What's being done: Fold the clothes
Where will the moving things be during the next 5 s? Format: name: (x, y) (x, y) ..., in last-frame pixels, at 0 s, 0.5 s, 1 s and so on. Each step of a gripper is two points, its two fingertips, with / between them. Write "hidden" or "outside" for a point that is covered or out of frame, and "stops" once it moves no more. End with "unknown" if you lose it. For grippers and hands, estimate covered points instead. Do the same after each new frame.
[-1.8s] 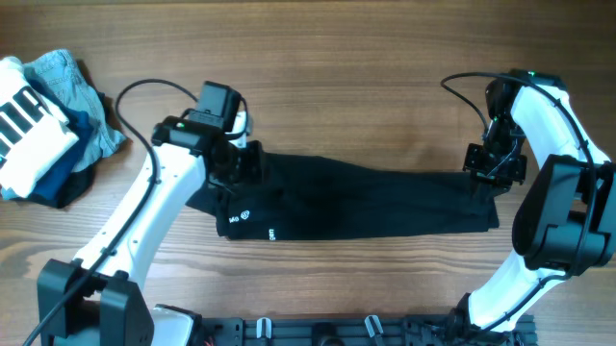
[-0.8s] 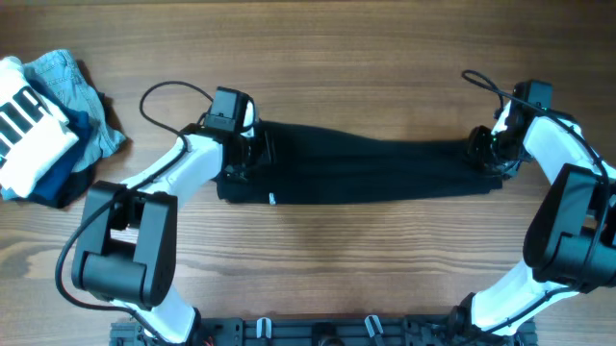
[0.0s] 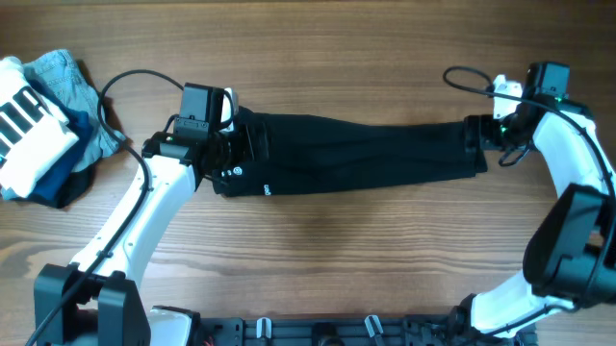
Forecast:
black garment with white logo: (339, 155) (339, 155) (350, 150) (324, 151) (321, 151) (321, 151) (319, 151) (320, 152) (322, 154) (305, 157) (267, 156)
robot's left gripper: (228, 149)/(270, 141) (227, 154)/(269, 146) (198, 162)/(241, 147) (198, 166)/(240, 151) (198, 167)/(240, 151) (198, 164)/(241, 149) (209, 137)/(249, 129) (229, 141)/(266, 143) (250, 149)/(256, 149) (247, 154)/(247, 154) (185, 144)/(186, 144)
robot's right gripper: (462, 139)/(501, 138) (461, 152)/(468, 152) (492, 131)/(493, 131) (386, 134)/(387, 134) (340, 150)/(358, 143) (370, 129)/(387, 128) (353, 145)/(371, 143) (352, 145)/(370, 143) (352, 145)/(370, 144) (350, 146)/(372, 144) (381, 127)/(405, 126)

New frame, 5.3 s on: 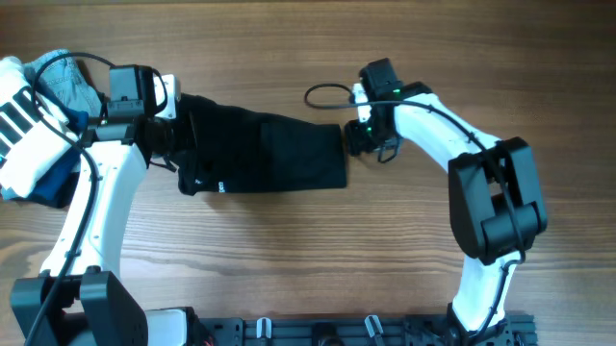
black garment with white logo: (256, 149) (263, 140) (274, 148) (275, 148) (277, 149) (278, 148) (274, 149) (275, 153) (277, 156) (272, 161) (262, 168)
robot's left gripper: (188, 135)/(189, 135) (244, 116)/(245, 116) (267, 133)/(281, 130) (201, 89)/(232, 80) (225, 140)/(251, 130) (223, 155)/(250, 144) (221, 160)/(250, 148) (222, 159)/(251, 147) (218, 192)/(246, 180) (217, 109)/(249, 98) (223, 166)/(242, 158)
robot's right gripper: (348, 148)/(369, 143) (319, 162)/(340, 154) (324, 167)/(347, 160) (323, 93)/(348, 83) (320, 172)/(339, 167) (337, 154)/(359, 151) (303, 180)/(323, 175) (308, 216)/(309, 216) (321, 186)/(329, 184) (316, 179)/(327, 177) (316, 171)/(328, 168)

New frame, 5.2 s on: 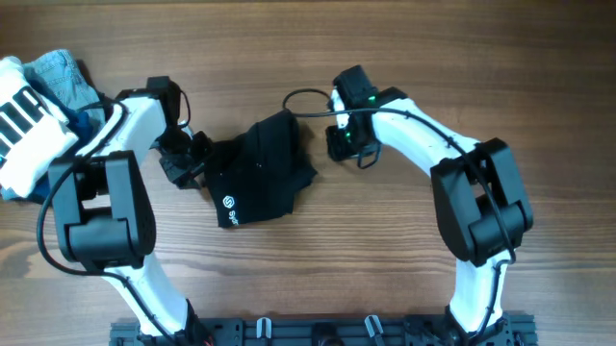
black garment with white logo: (258, 171) (258, 171) (253, 169) (226, 151) (217, 152) (208, 153) (125, 132) (35, 123) (20, 142) stops
robot's left gripper: (202, 187)/(223, 172) (204, 114)/(243, 112) (253, 142)/(274, 155) (217, 135)/(219, 134) (168, 154)/(193, 124) (204, 136)/(206, 136) (88, 73)/(92, 71) outside outside (154, 91)/(192, 74) (161, 183)/(208, 166)
robot's right gripper: (331, 154)/(347, 152) (344, 151)/(365, 150) (345, 154)/(367, 152) (345, 154)/(367, 153) (345, 154)/(367, 153) (345, 154)/(367, 153) (345, 155)/(367, 154) (345, 155)/(368, 154) (347, 160)/(371, 159) (331, 136)/(369, 140) (385, 120)/(429, 129)

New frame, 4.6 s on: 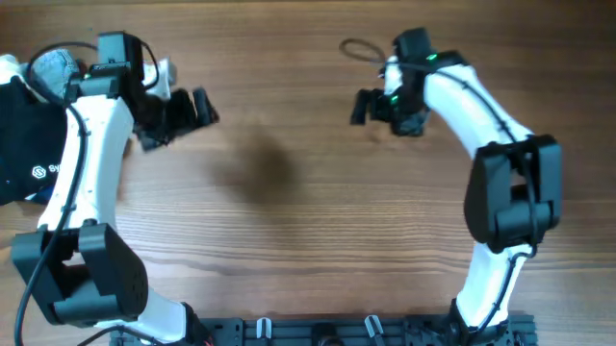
robot's left gripper: (175, 134)/(216, 117) (157, 183)/(205, 167) (138, 187)/(192, 176) (138, 187)/(192, 176) (138, 187)/(192, 177) (138, 187)/(192, 177) (138, 187)/(192, 177) (138, 187)/(192, 177) (155, 209)/(203, 201) (159, 184)/(208, 183) (159, 183)/(208, 183)
robot's right gripper: (352, 123)/(391, 132) (390, 118)/(435, 124) (406, 148)/(453, 153) (397, 155)/(442, 161) (420, 167)/(470, 167) (423, 184)/(471, 176) (421, 183)/(474, 172) stops

